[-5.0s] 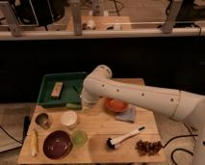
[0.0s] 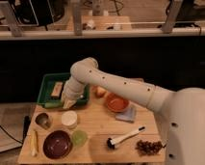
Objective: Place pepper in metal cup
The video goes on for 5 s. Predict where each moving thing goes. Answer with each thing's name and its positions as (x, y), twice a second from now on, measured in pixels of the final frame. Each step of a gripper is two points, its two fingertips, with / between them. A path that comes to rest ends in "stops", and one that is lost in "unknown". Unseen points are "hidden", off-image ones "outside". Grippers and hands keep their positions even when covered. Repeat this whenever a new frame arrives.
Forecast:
green pepper: (55, 105) (53, 106) (50, 106) (48, 107) (45, 108) (42, 109) (40, 110) (38, 111) (37, 113) (36, 115) (36, 117)
robot's right gripper: (63, 106)/(62, 104) (62, 106)/(61, 104) (60, 106)/(59, 105) (57, 107)/(56, 106) (54, 108)/(54, 106) (51, 109)/(50, 107) (47, 110)/(46, 108) (45, 111)/(44, 110) (43, 114)/(42, 112) (42, 116)/(42, 115) (42, 118)/(41, 116)

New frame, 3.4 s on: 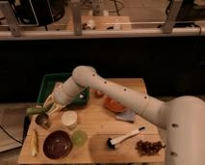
green pepper: (38, 111) (37, 113) (37, 115) (36, 117) (36, 118) (28, 119) (26, 119) (24, 119) (25, 118) (26, 118) (27, 117)
robot's right gripper: (45, 111)/(45, 110) (43, 113)/(42, 112) (42, 115)/(42, 114) (42, 118)/(41, 116) (41, 119)/(40, 117) (32, 121)/(31, 120) (32, 122)/(31, 120) (30, 121)/(29, 120) (29, 121)/(28, 120) (30, 121)/(29, 120) (31, 120)/(31, 119)

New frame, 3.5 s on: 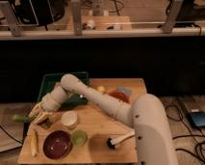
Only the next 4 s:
green pepper: (24, 119) (25, 118) (26, 118) (27, 117) (28, 116) (29, 116) (30, 115) (30, 116) (35, 119)
robot's right gripper: (30, 121)/(29, 120) (29, 121)/(28, 120) (30, 121)/(29, 120) (31, 120)/(31, 119) (32, 119)/(32, 118) (34, 119)/(33, 118) (36, 123)/(31, 114) (39, 127)/(30, 108) (39, 127)/(29, 108)

